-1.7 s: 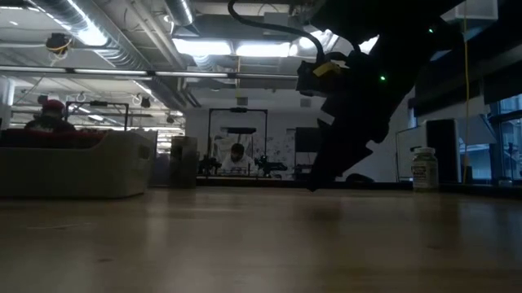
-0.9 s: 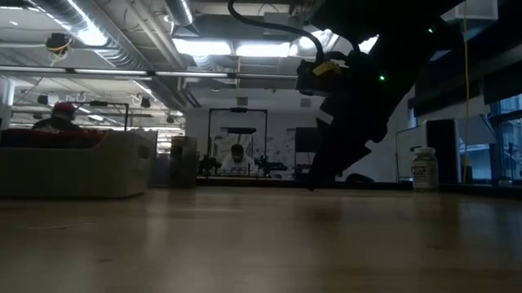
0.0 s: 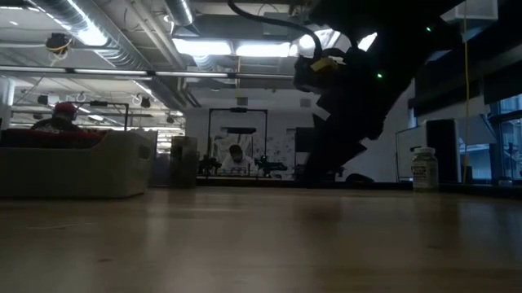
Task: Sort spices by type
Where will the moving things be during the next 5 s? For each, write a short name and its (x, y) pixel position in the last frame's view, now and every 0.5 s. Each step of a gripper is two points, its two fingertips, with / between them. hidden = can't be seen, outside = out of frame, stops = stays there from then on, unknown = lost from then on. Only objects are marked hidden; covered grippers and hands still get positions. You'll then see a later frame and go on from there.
white-capped spice jar with barcode label: hidden hidden hidden hidden hidden hidden hidden hidden (148, 57) (210, 98) (223, 149)
robot's left gripper: outside outside outside outside outside outside outside (111, 9)/outside (184, 41)/(176, 14) (233, 79)/(230, 63) (245, 128)/(246, 121)
robot's right gripper: (301, 183)/(311, 177) (301, 183)/(309, 176) (301, 183)/(309, 176) (300, 183)/(308, 175) (300, 183)/(308, 175) (285, 172)/(295, 169) (235, 110)/(247, 121) (241, 117)/(251, 125) (276, 142)/(279, 143) (304, 178)/(310, 170) (307, 181)/(313, 172)

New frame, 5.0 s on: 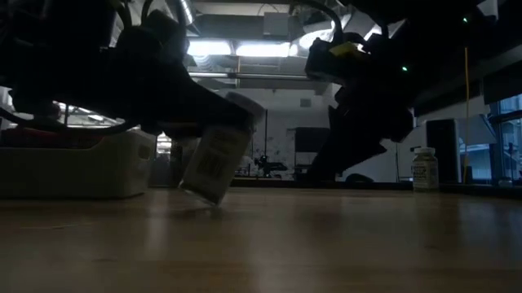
white-capped spice jar with barcode label: (223, 149) (223, 118) (225, 90) (235, 72) (241, 71) (240, 79) (240, 80) (240, 80) (231, 65) (140, 32) hidden
robot's left gripper: (245, 128)/(246, 121) (246, 94)/(244, 79) (246, 70)/(244, 49) (260, 41)/(257, 15) (258, 51)/(256, 24) (221, 63)/(209, 23) (254, 60)/(252, 27) (266, 57)/(267, 29) (266, 55)/(266, 35) (183, 8)/outside outside
robot's right gripper: (307, 181)/(313, 172) (273, 151)/(280, 156) (250, 80)/(254, 107) (217, 63)/(227, 92) (222, 80)/(227, 97) (222, 93)/(229, 107) (222, 91)/(229, 105) (222, 91)/(229, 105) (220, 85)/(229, 105) (222, 78)/(231, 105) (219, 72)/(232, 104)

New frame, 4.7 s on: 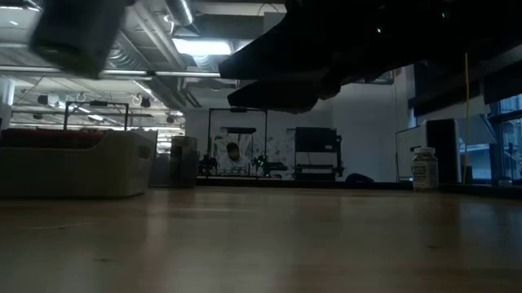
robot's left gripper: outside outside outside outside outside (108, 49)/(98, 30) (165, 80)/(159, 77) (190, 95)/(186, 98) (195, 103)/(192, 108) stops
robot's right gripper: (221, 73)/(230, 102) (218, 70)/(232, 103) (214, 77)/(232, 108) (215, 78)/(232, 108) (215, 79)/(232, 108) (224, 93)/(236, 110) (287, 108)/(298, 103) (342, 117)/(357, 104) (377, 114)/(392, 103) (395, 134)/(411, 122) (410, 156)/(425, 142)

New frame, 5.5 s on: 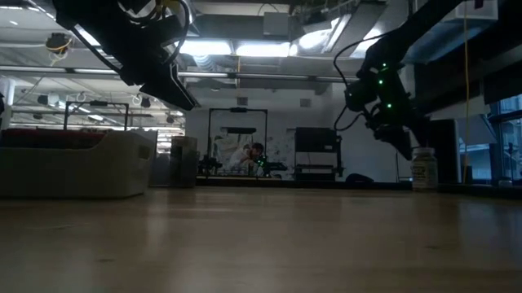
white-capped spice jar with white label: (424, 169) (419, 169) (405, 180) (401, 183) (401, 183) (399, 183) (387, 179) (338, 165) (288, 151) (234, 140) (200, 140)
robot's left gripper: (194, 105)/(192, 109) (193, 106)/(191, 110) (193, 106)/(191, 110) (193, 106)/(191, 110) (193, 106)/(191, 109) (193, 106)/(191, 109) (193, 106)/(191, 109) (193, 104)/(190, 107) (186, 100)/(180, 98) (164, 93)/(152, 84) (148, 81)/(130, 66)
robot's right gripper: (410, 160)/(425, 148) (403, 160)/(417, 150) (397, 154)/(412, 144) (391, 155)/(397, 148) (403, 175)/(397, 165) (411, 186)/(401, 177) (404, 184)/(397, 178) (352, 167)/(348, 163) (294, 156)/(292, 157) (231, 135)/(232, 140) (199, 159)/(207, 165)

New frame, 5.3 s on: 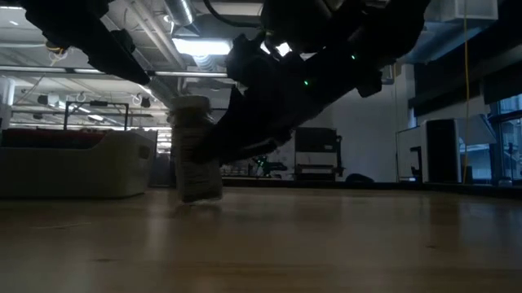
white-capped spice jar with white label: (196, 150) (210, 154) (210, 154) (209, 152) (174, 107) (122, 42) hidden hidden hidden hidden hidden
robot's left gripper: (146, 81)/(127, 64) (159, 84)/(147, 66) (209, 110)/(200, 92) (227, 137)/(222, 129) (208, 101)/(200, 91) outside outside outside outside outside outside
robot's right gripper: (194, 158)/(204, 164) (209, 169)/(218, 177) (257, 157)/(261, 164) (256, 161)/(262, 165) (257, 162)/(263, 166) (254, 161)/(262, 165) (253, 160)/(263, 166) (251, 159)/(262, 164) stops

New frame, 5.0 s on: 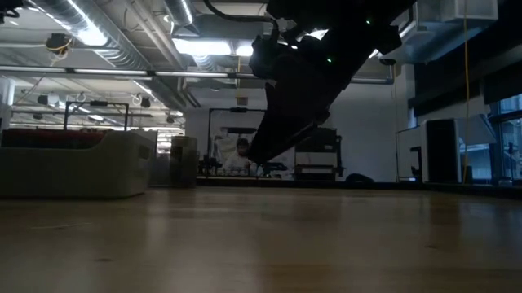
robot's left gripper: outside (56, 1)/outside (95, 8)/outside (132, 26)/(123, 20) (143, 48)/(140, 46) stops
robot's right gripper: (250, 158)/(260, 162) (321, 109)/(321, 117) (415, 83)/(412, 91) (503, 64)/(491, 71) outside outside outside outside outside outside outside

